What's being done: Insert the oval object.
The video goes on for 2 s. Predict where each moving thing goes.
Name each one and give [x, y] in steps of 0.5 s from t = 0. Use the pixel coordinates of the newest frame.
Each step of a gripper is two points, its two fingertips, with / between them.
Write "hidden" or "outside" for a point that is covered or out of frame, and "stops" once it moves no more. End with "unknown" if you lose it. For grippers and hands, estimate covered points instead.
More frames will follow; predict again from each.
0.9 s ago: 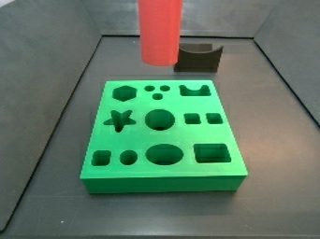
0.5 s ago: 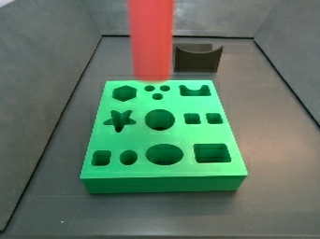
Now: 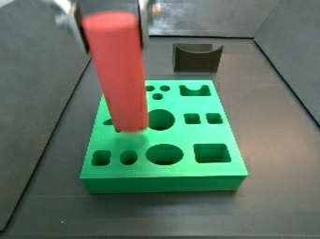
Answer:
red oval peg: [120, 68] [143, 98] [150, 109] [157, 120] [162, 127]
robot gripper: [86, 52]/[145, 48] [111, 83]/[174, 76] [121, 96]/[179, 90] [131, 109]/[185, 103] [137, 117]/[188, 111]

